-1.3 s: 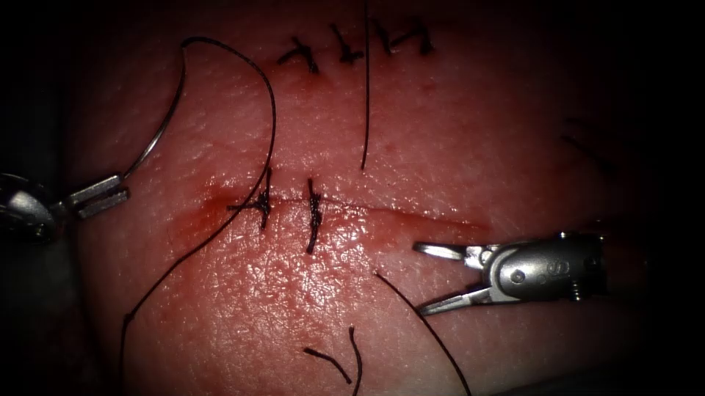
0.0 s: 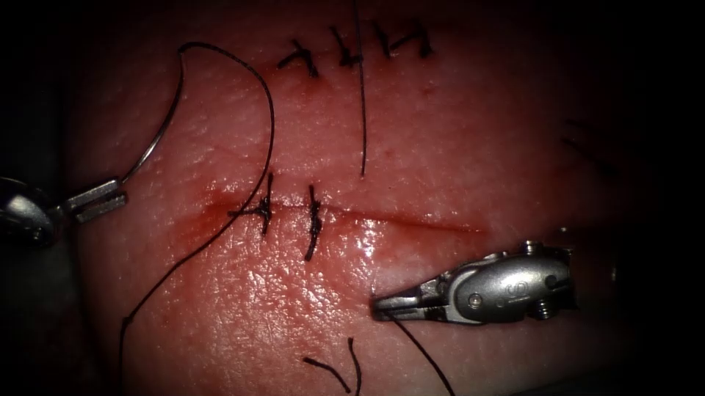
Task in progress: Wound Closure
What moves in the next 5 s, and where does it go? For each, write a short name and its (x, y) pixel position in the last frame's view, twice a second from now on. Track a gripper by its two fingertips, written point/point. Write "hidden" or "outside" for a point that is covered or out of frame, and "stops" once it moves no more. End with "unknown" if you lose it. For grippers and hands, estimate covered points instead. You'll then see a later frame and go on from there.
right gripper: (372, 304)/(373, 315) (372, 374)/(374, 384) (377, 395)/(379, 395) (440, 379)/(444, 395) (504, 362)/(510, 395) (567, 345)/(575, 395) (483, 288)/(492, 346) (410, 250)/(420, 312) (381, 257)/(387, 293) (369, 291)/(372, 302) (357, 353)/(359, 364)

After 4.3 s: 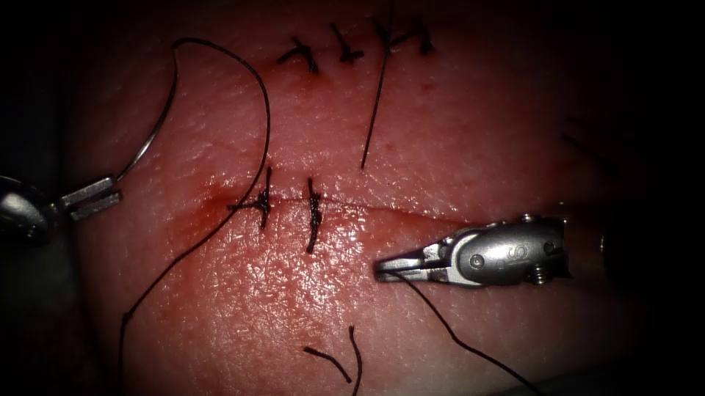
black suture thread: (284, 207) (273, 204) (264, 203) (263, 209) (262, 215) (266, 214) (270, 213) (272, 212) stops
left gripper: (111, 181)/(119, 198) (111, 181)/(119, 198) (111, 182)/(119, 198) (112, 183)/(120, 199) (113, 184)/(121, 200) (116, 181)/(124, 198) (119, 179)/(127, 196) (120, 178)/(128, 195) (123, 178)/(131, 194) stops
right gripper: (374, 266)/(377, 277) (362, 328)/(364, 339) (351, 377)/(354, 388) outside outside outside outside outside outside (542, 254)/(531, 314) (490, 179)/(467, 223)

